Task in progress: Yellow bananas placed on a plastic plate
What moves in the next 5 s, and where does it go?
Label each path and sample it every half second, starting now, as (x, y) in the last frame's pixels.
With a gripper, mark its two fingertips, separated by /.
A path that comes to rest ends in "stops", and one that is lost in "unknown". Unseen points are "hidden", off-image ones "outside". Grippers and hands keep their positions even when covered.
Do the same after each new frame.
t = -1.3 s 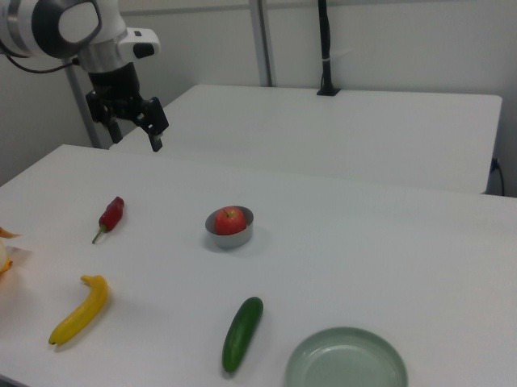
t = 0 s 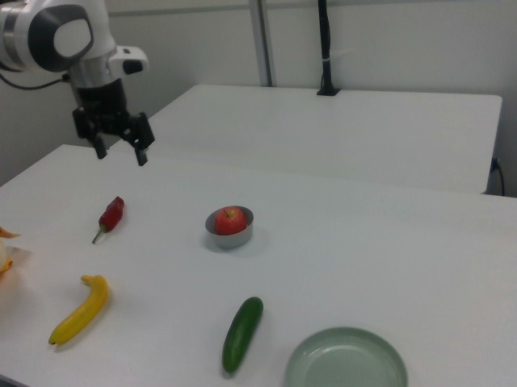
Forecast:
yellow banana: (84, 312) (84, 312) (84, 312) (84, 312) (84, 312) (84, 312) (84, 310) (83, 297) (83, 284) (88, 270) (124, 249)
gripper: (144, 162)/(107, 156) (97, 203)/(58, 200) (83, 246)/(44, 244) (84, 285)/(47, 282) (96, 292)/(60, 289) (96, 300)/(66, 297) (95, 305)/(71, 302) (90, 307)/(81, 306) (91, 302)/(82, 302) (93, 260)/(83, 259) (112, 210)/(103, 208)

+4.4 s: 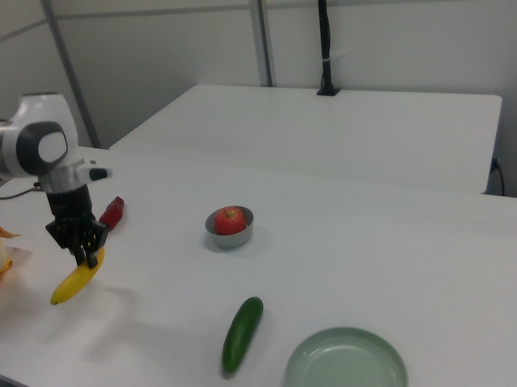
yellow banana: (82, 273) (118, 252) (155, 232) (200, 237) (263, 289) (310, 332) (342, 360) (352, 357) (362, 354) stops
gripper: (92, 267)/(83, 267) (109, 216)/(99, 214) (147, 194)/(137, 192) (214, 223)/(202, 220) (283, 271)/(270, 267) (326, 326)/(312, 323) (359, 362)/(345, 360) (369, 374)/(354, 372) (390, 367)/(337, 360) (359, 279)/(309, 267) (271, 179)/(235, 160)

